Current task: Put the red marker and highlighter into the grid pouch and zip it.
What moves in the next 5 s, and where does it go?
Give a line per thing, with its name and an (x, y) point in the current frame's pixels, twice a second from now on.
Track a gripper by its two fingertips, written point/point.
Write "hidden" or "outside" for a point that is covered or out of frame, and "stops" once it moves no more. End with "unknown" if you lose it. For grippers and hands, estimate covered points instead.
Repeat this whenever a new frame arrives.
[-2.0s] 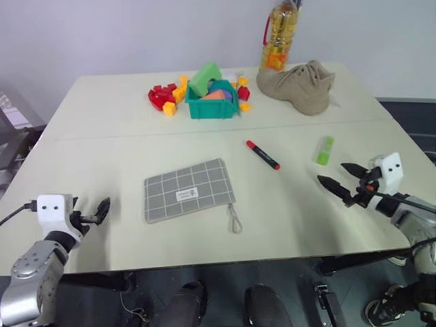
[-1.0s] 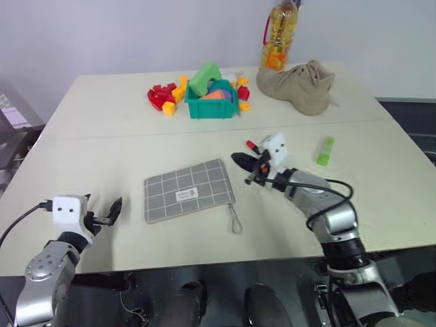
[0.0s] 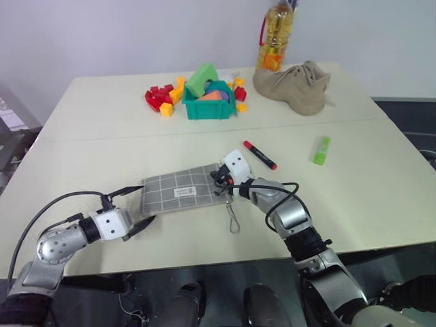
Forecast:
gray grid zipper pouch: (185, 189) (183, 180) (180, 170) (183, 162) (191, 159) (202, 157) (213, 142) (196, 145) (198, 146) (199, 142) (207, 148)
red and black marker: (262, 155) (262, 155) (262, 155) (262, 155) (262, 155) (262, 155) (262, 155) (262, 155) (262, 155) (245, 143) (241, 152)
left gripper: (144, 186)/(156, 215) (149, 185)/(156, 204) (154, 183)/(155, 193) (159, 179)/(160, 185) (167, 175)/(168, 181) (182, 174)/(183, 179) (191, 162)/(193, 166) (174, 161)/(176, 166) (176, 161)/(178, 166) (176, 158)/(178, 163) (184, 163)/(186, 169)
right gripper: (213, 178)/(210, 173) (220, 166)/(227, 157) (228, 155)/(245, 141) (230, 155)/(245, 144) (228, 155)/(231, 152) (204, 169)/(207, 166) (185, 183)/(187, 178) (248, 160)/(266, 146) (265, 164)/(270, 159) (254, 153)/(259, 146) (249, 160)/(252, 153)

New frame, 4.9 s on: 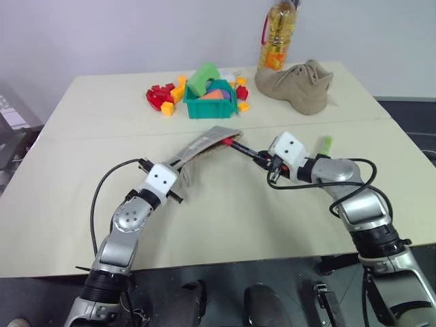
gray grid zipper pouch: (204, 146) (217, 156) (215, 159) (219, 153) (216, 150) (215, 146) (225, 156) (228, 163) (225, 144) (233, 133) (233, 131)
red and black marker: (245, 150) (224, 162) (223, 160) (226, 154) (222, 150) (224, 145) (236, 155) (238, 160) (223, 140) (235, 128) (241, 122)
green highlighter: (324, 151) (324, 151) (324, 151) (324, 151) (301, 137) (252, 153) (250, 160) (238, 169) (236, 142) (246, 126) (253, 119)
left gripper: (181, 160)/(183, 166) (197, 176)/(197, 183) (193, 170)/(194, 176) (196, 164)/(197, 170) (192, 161)/(193, 166) (189, 157)/(191, 163) (200, 165)/(202, 170) (208, 170)/(208, 176) (192, 151)/(196, 155) (203, 147)/(207, 151) (203, 146)/(210, 151)
right gripper: (252, 159)/(257, 152) (234, 164)/(235, 159) (267, 149)/(283, 127) (308, 154)/(320, 139) (297, 144)/(304, 137) (252, 161)/(258, 149) (251, 166)/(256, 155) (238, 176)/(240, 161) (247, 150)/(260, 117) (222, 157)/(237, 137) (219, 161)/(231, 148)

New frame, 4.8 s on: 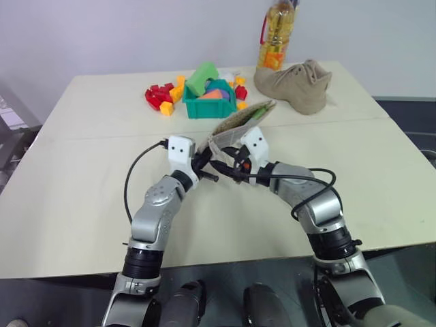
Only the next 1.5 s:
gray grid zipper pouch: (236, 127) (227, 137) (218, 147) (210, 156)
left gripper: (208, 144)/(213, 149) (194, 148)/(205, 155) (180, 152)/(198, 160) (164, 158)/(191, 168)
right gripper: (209, 161)/(221, 149) (233, 159)/(246, 147) (257, 157)/(272, 144) (275, 162)/(289, 151)

